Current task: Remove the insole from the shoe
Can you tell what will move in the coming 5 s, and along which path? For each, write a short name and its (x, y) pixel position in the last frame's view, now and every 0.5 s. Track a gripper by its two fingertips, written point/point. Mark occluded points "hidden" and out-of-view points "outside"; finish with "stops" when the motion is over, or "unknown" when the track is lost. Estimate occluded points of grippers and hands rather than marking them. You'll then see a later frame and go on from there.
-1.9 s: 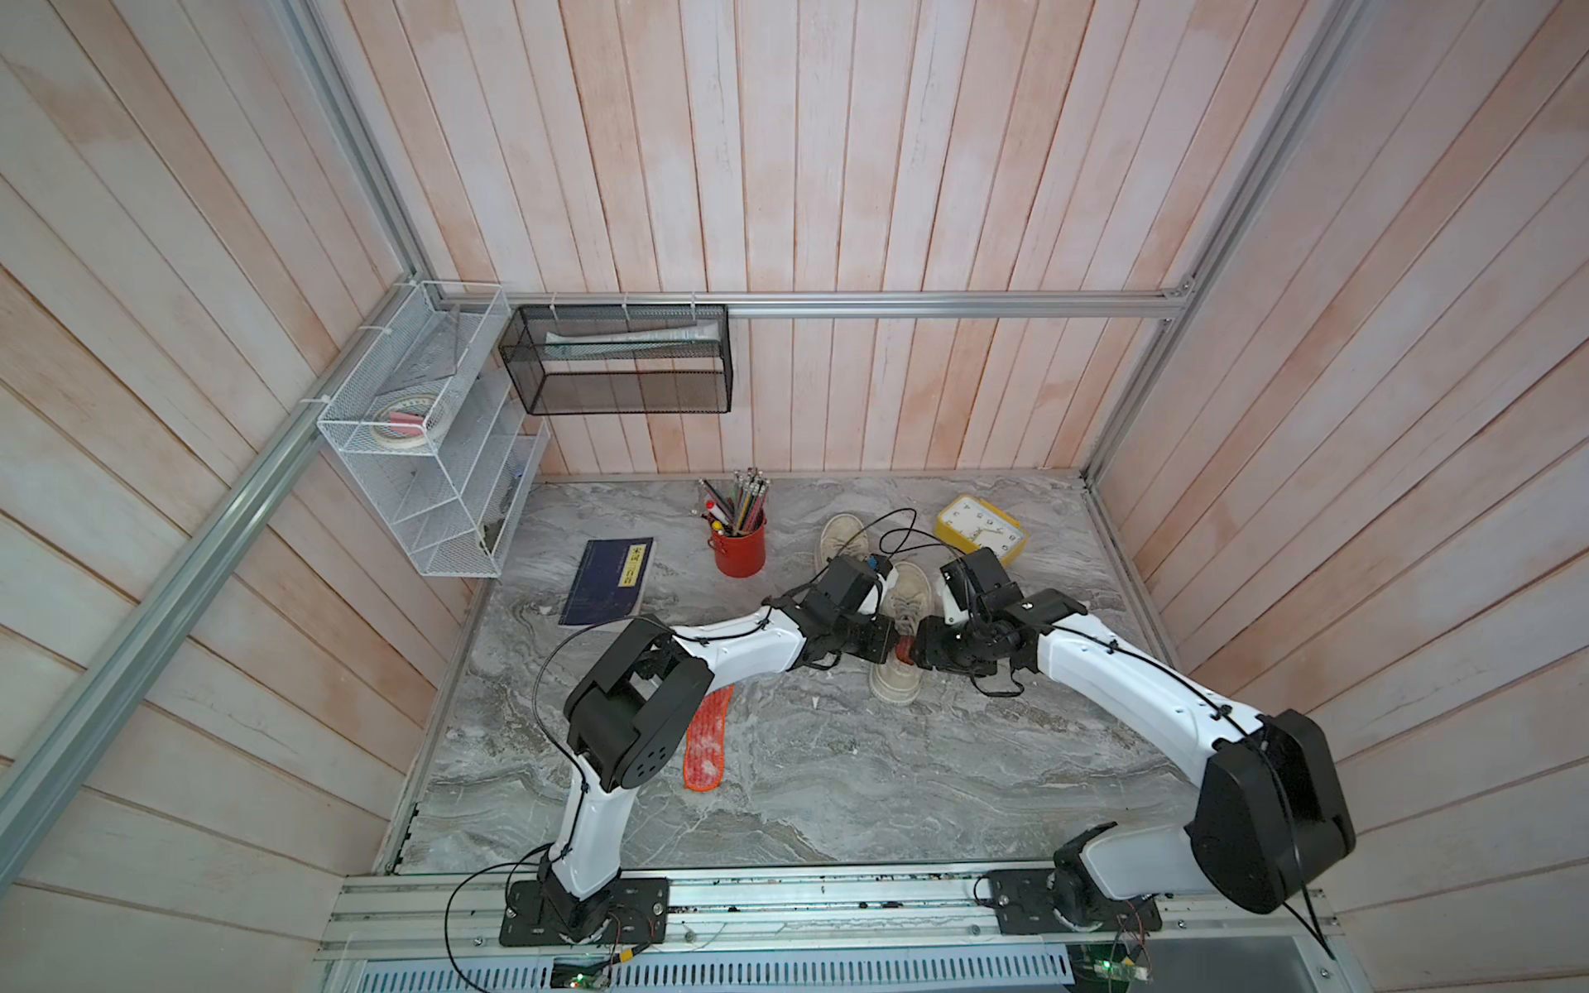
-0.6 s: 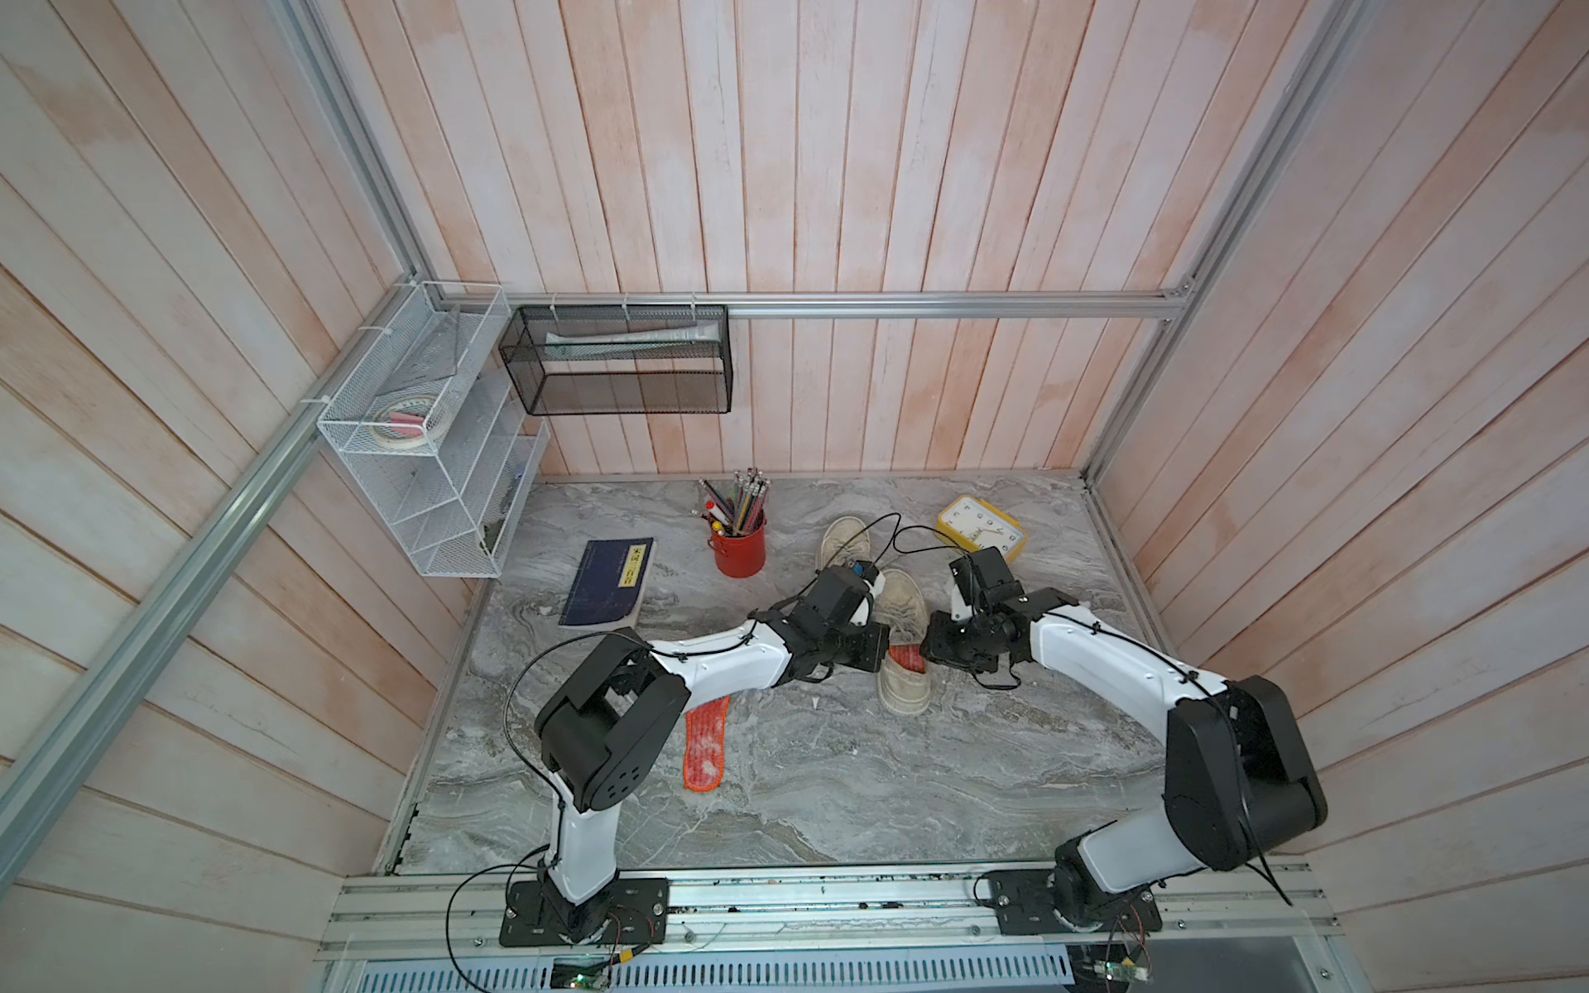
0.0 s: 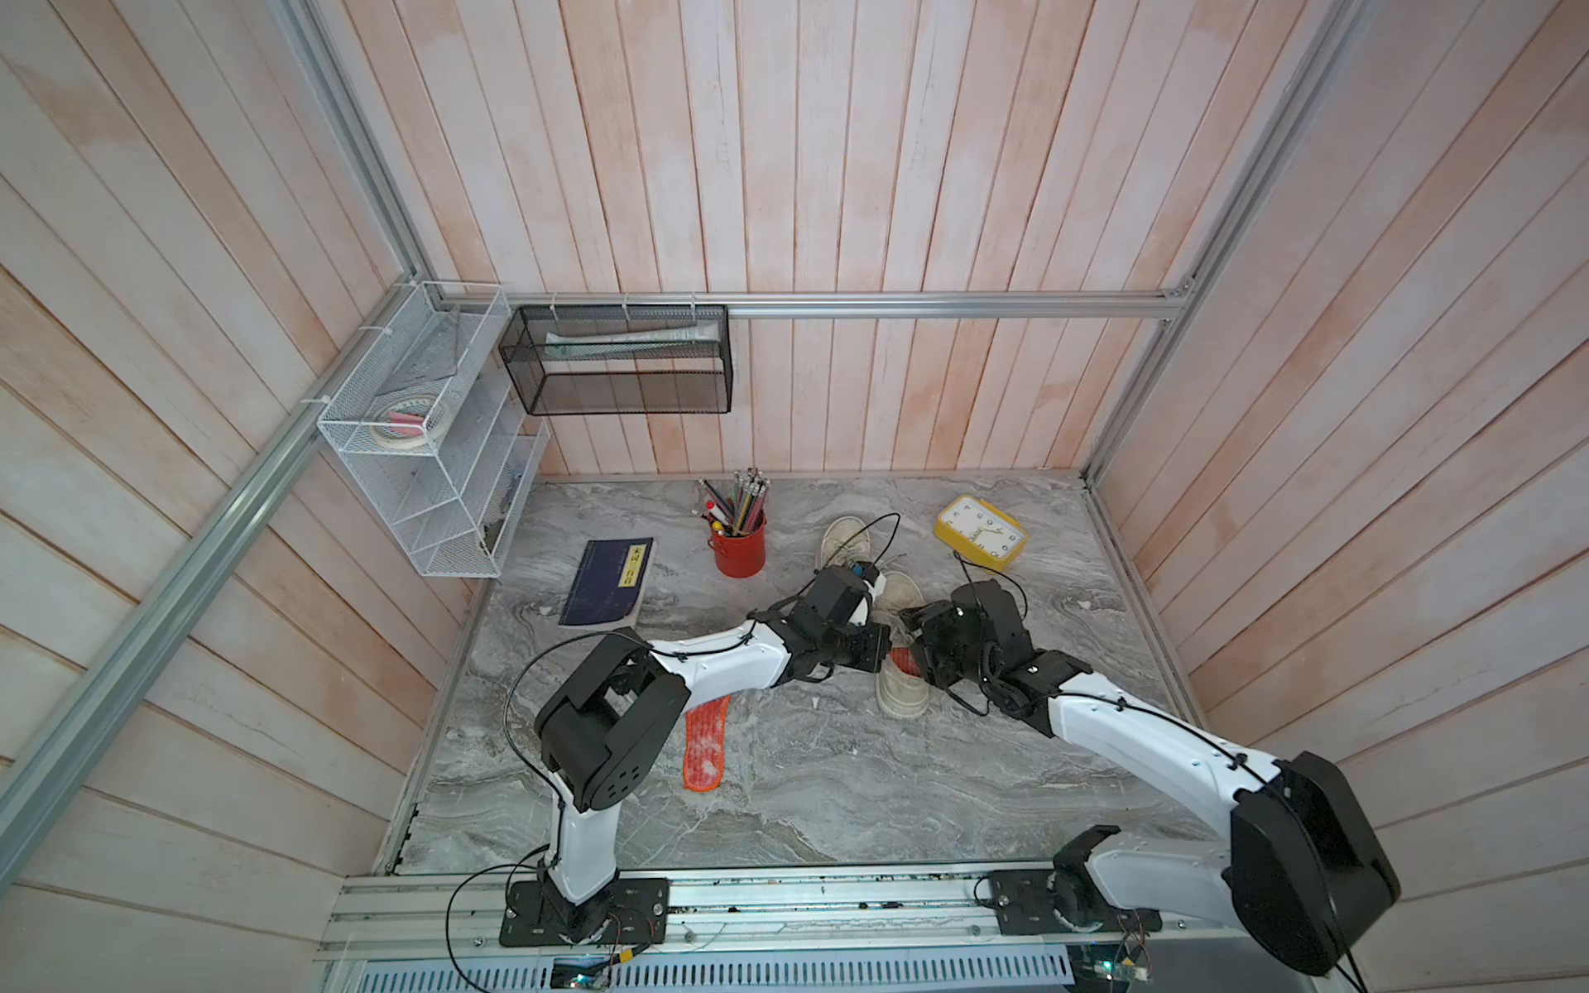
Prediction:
robot's right gripper: (903, 613)/(911, 644) (896, 619)/(897, 652) (905, 598)/(908, 628) (895, 578)/(897, 608) (896, 559)/(910, 591) (963, 521)/(987, 550) (935, 550)/(941, 554) (893, 655)/(894, 655) (888, 669)/(907, 674) stops

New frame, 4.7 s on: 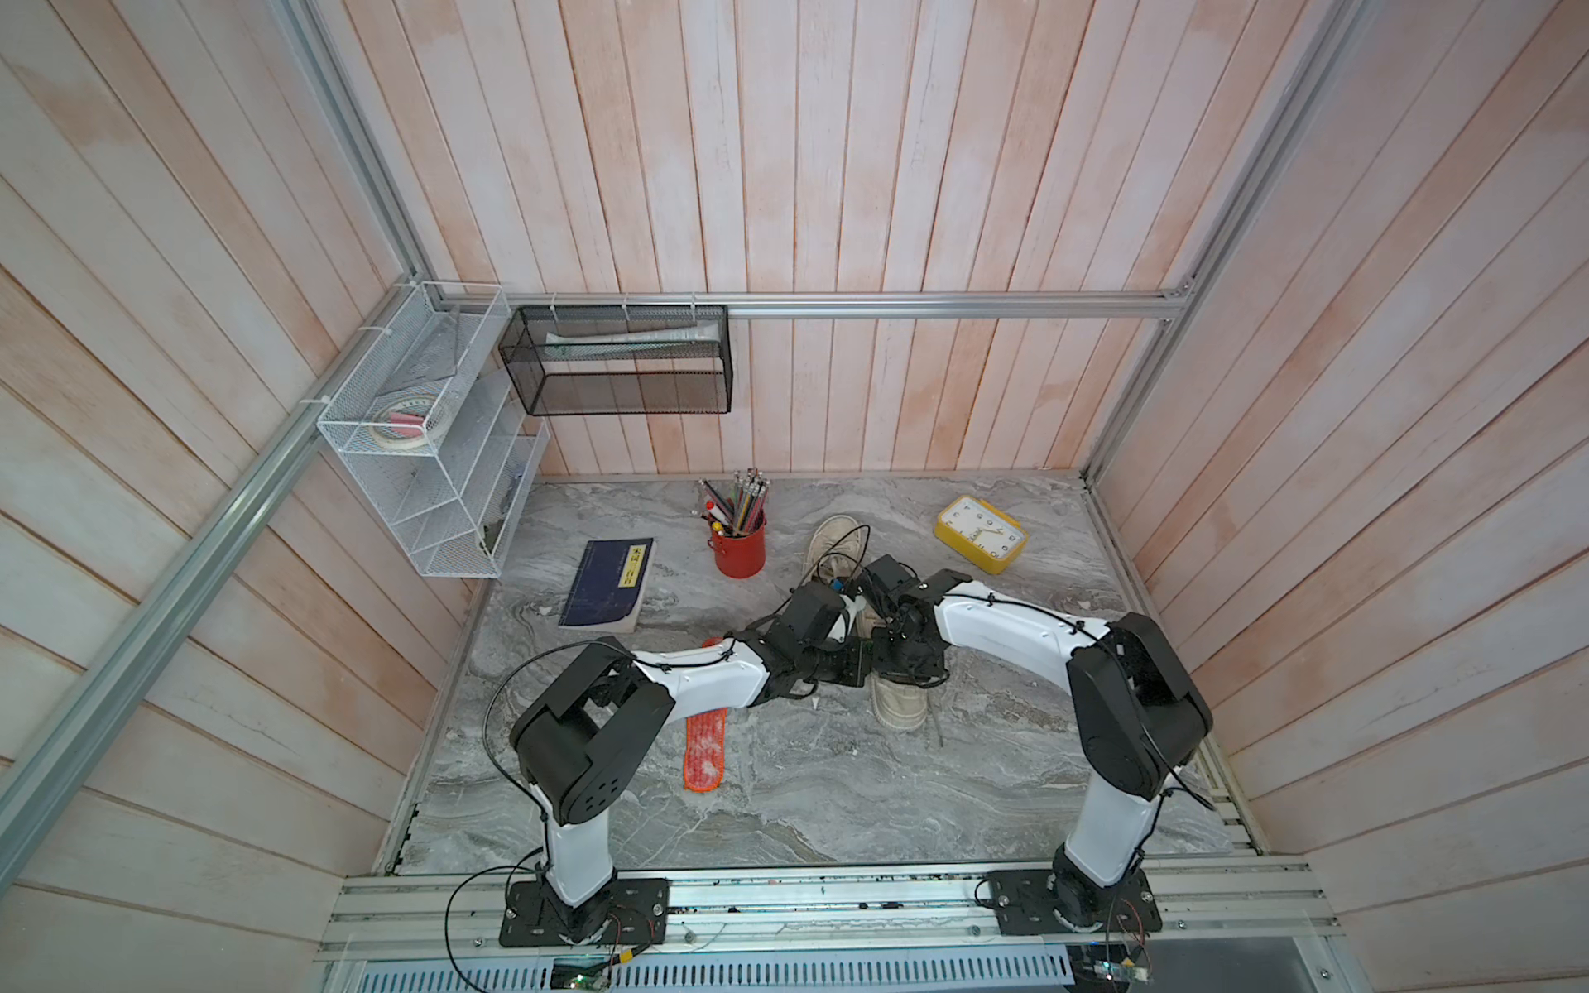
beige lace-up shoe: (891, 655) (897, 654) (902, 653) (894, 641) (889, 636) (894, 628) (901, 618) (906, 609) (900, 622) stops
red insole: hidden hidden (905, 655) (896, 647) (892, 643) (897, 637) stops
robot's left gripper: (878, 663)/(879, 663) (880, 662)/(880, 662) (882, 656)/(883, 656) (869, 662)/(909, 691) (856, 673)/(900, 710) (867, 664)/(898, 693) (871, 651)/(899, 681) (867, 652)/(891, 682) (857, 650)/(887, 689) (858, 616)/(884, 635) (877, 636)/(897, 645)
robot's right gripper: (889, 677)/(904, 678) (897, 671)/(901, 672) (907, 657)/(911, 658) (898, 650)/(901, 652) (891, 643)/(894, 645) (898, 637)/(900, 639) (912, 628)/(915, 630) stops

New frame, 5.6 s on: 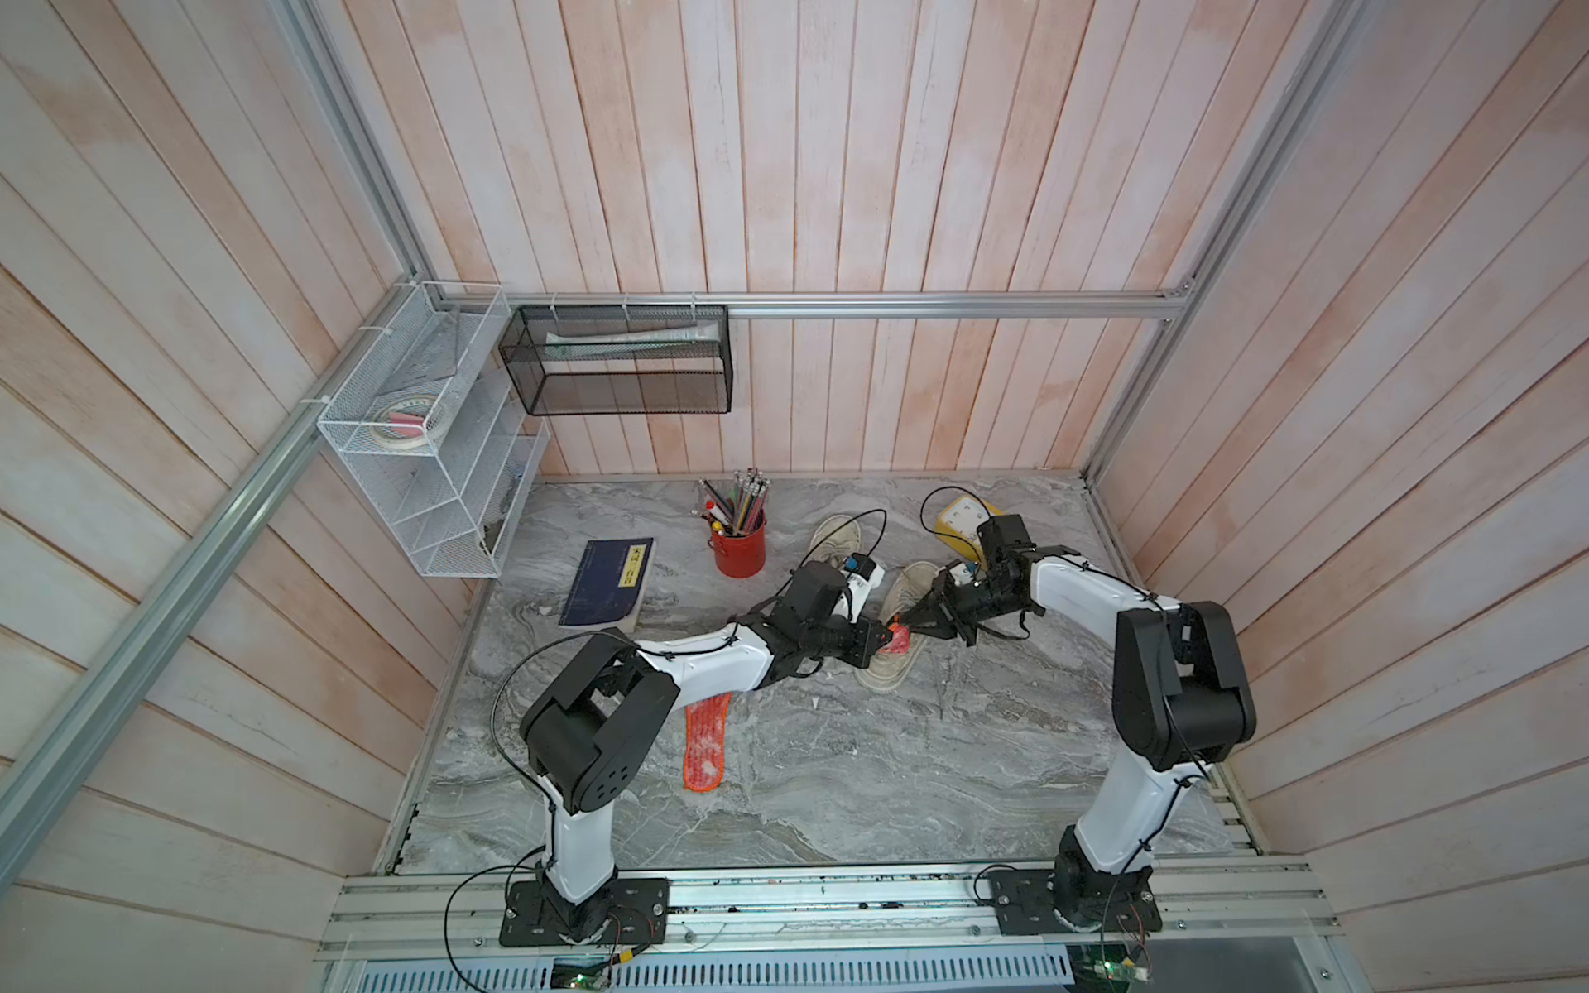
beige lace-up shoe: (899, 626) (899, 628) (897, 628) (894, 618) (894, 586) stops
red insole: (899, 628) (901, 628) (899, 628) (895, 620) (887, 607) (871, 610) (866, 611) (859, 611) (854, 616) (821, 648) (788, 681)
robot's left gripper: (890, 637)/(891, 637) (892, 635)/(893, 635) (887, 635)/(889, 634) (884, 624)/(885, 624) (867, 621)/(867, 620) (853, 606)/(853, 605) (851, 608)/(852, 606) (847, 615)/(847, 613) (842, 617)/(842, 616) (756, 610)/(769, 576) (674, 599)/(698, 567)
robot's right gripper: (898, 622)/(901, 628) (926, 581)/(944, 595) (909, 623)/(927, 632) (911, 620)/(912, 621) (909, 585)/(910, 585) (907, 557)/(935, 568) (907, 576)/(922, 620) (879, 565)/(878, 603) (865, 589)/(864, 607) (849, 607)/(849, 608) (778, 680)/(779, 680)

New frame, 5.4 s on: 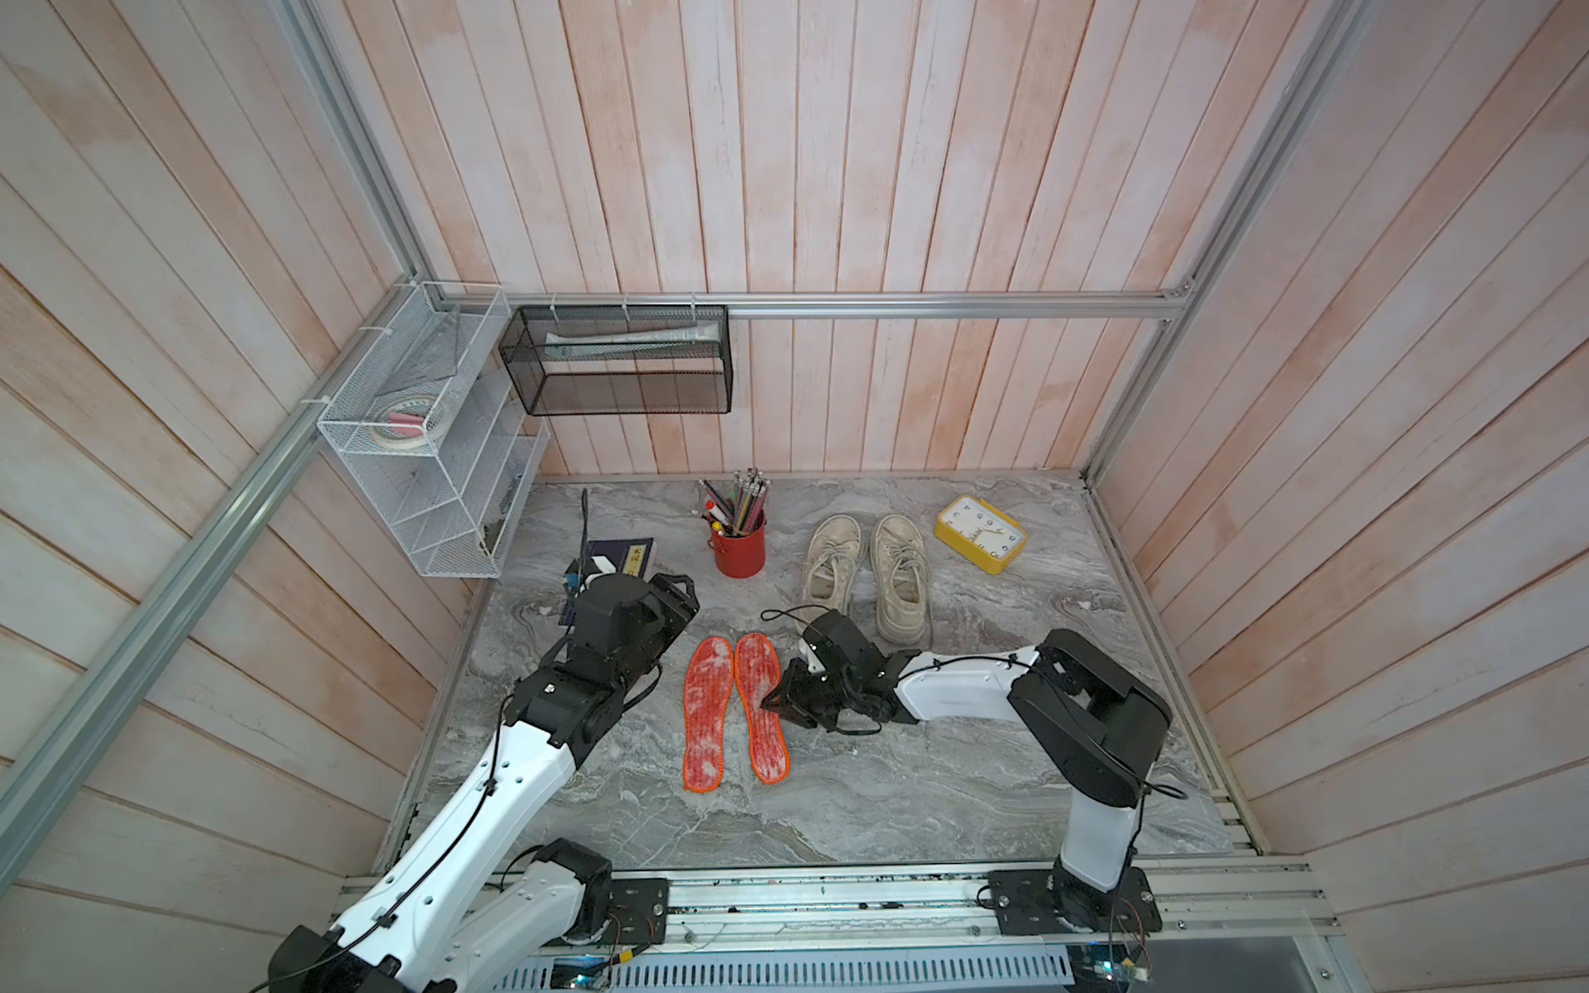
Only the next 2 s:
robot's left gripper: (663, 613)/(689, 581) (624, 619)/(663, 592) (550, 634)/(606, 614) (573, 612)/(628, 604) (584, 601)/(642, 598)
robot's right gripper: (762, 705)/(770, 710) (791, 686)/(825, 700) (1014, 611)/(1055, 623) (1025, 606)/(1076, 613) (1026, 598)/(1086, 608)

